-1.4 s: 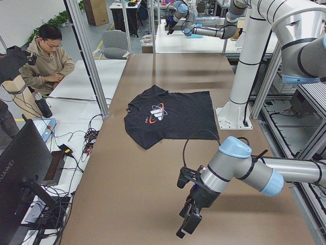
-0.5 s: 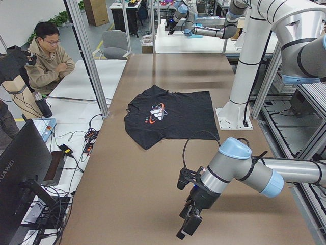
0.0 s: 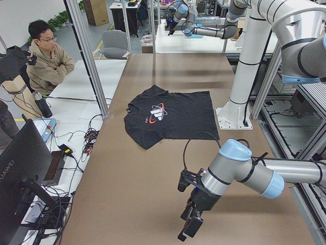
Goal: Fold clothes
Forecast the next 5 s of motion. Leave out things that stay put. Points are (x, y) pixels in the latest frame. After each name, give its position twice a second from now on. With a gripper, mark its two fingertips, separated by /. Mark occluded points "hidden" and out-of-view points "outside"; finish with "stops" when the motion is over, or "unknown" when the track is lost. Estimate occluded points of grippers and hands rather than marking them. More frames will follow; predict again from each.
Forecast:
left gripper: (181, 240)/(183, 219) (180, 238)/(183, 217) (179, 236)/(182, 215) (178, 235)/(181, 214) stops
right gripper: (168, 35)/(170, 34) (164, 45)/(165, 44) (159, 55)/(161, 53) (155, 64)/(156, 63) (154, 71)/(155, 69) (154, 77)/(155, 76) (154, 84)/(154, 82) (154, 85)/(154, 84) (153, 85)/(154, 84) (154, 86)/(155, 85) (155, 89)/(156, 88)

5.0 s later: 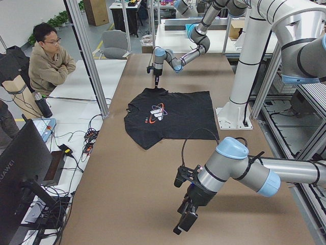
right gripper: (155, 89)/(156, 88) (154, 92)/(155, 92) (153, 96)/(154, 95) (151, 99)/(152, 99) (152, 101)/(153, 100) (152, 102)/(153, 102) (152, 103)/(153, 101) (153, 103)/(154, 100) (159, 101)/(160, 98) (164, 99)/(165, 96) (168, 97)/(169, 94)

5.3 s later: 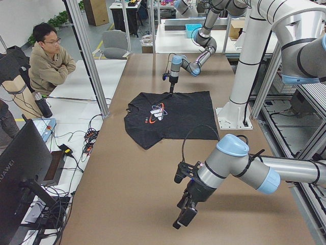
left gripper: (176, 228)/(180, 207) (161, 201)/(165, 186) (147, 174)/(150, 164) (135, 151)/(137, 145) (138, 151)/(140, 145) (141, 150)/(142, 147) (142, 143)/(144, 142) (144, 134)/(145, 133) (145, 127)/(146, 126) (145, 122)/(146, 120) (147, 120)/(148, 118)

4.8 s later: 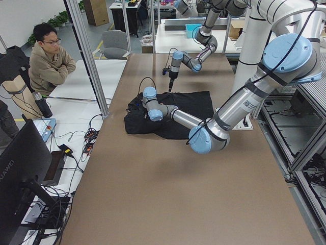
left gripper: (145, 118)/(146, 117) (150, 122)/(151, 119) (154, 125)/(155, 121) (158, 128)/(159, 123) (167, 131)/(168, 125) (177, 133)/(177, 127) (188, 133)/(188, 127) (194, 133)/(195, 128) (195, 133)/(199, 129) (195, 133)/(200, 129) (198, 133)/(203, 129)
right gripper: (169, 92)/(170, 91) (169, 93)/(170, 91) (169, 93)/(170, 91) (169, 93)/(170, 91) (171, 92)/(172, 90) (172, 90)/(173, 89) (184, 92)/(185, 90) (195, 93)/(197, 91) (205, 93)/(207, 92) (206, 93)/(208, 92) (207, 92)/(208, 91)

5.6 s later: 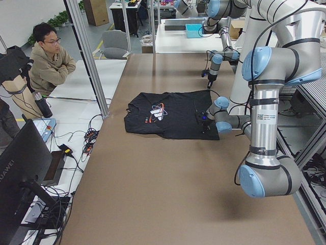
black printed T-shirt: (172, 115) (172, 115) (172, 115) (172, 114) (172, 114) (172, 113) (165, 113) (158, 113) (152, 113) (151, 114) (149, 114)
left gripper: (203, 133)/(209, 130) (210, 137)/(214, 134) (216, 140)/(219, 139) (218, 137)/(220, 136) (217, 130)/(219, 130) (216, 123)/(217, 123) (192, 122)/(194, 122) (168, 122)/(170, 121) (146, 122)/(147, 121) (140, 126)/(143, 124) (134, 131)/(140, 127)
right gripper: (208, 90)/(209, 89) (209, 90)/(210, 89) (209, 90)/(210, 89) (209, 89)/(210, 88) (209, 87)/(210, 86) (208, 85)/(209, 84) (191, 82)/(192, 82) (173, 80)/(174, 79) (155, 77)/(157, 77) (150, 80)/(153, 79) (144, 83)/(148, 82)

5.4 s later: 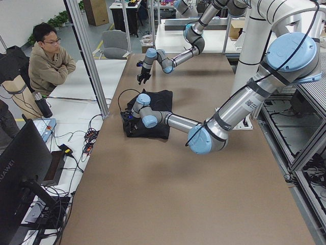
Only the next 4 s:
black printed T-shirt: (148, 115) (148, 115) (148, 115) (148, 115) (149, 115) (149, 115) (161, 113) (175, 111) (188, 110)
left gripper: (130, 134)/(137, 129) (130, 134)/(137, 129) (130, 134)/(137, 129) (130, 134)/(137, 128) (130, 133)/(136, 128) (129, 133)/(136, 127) (132, 130)/(139, 126) (135, 128)/(141, 124) (138, 125)/(144, 123)
right gripper: (140, 85)/(145, 83) (148, 86)/(154, 84) (163, 89)/(169, 87) (166, 90)/(170, 89) (169, 91)/(172, 90) (172, 92)/(174, 91) (182, 89)/(185, 88) (193, 86)/(197, 84) (204, 83)/(209, 80)

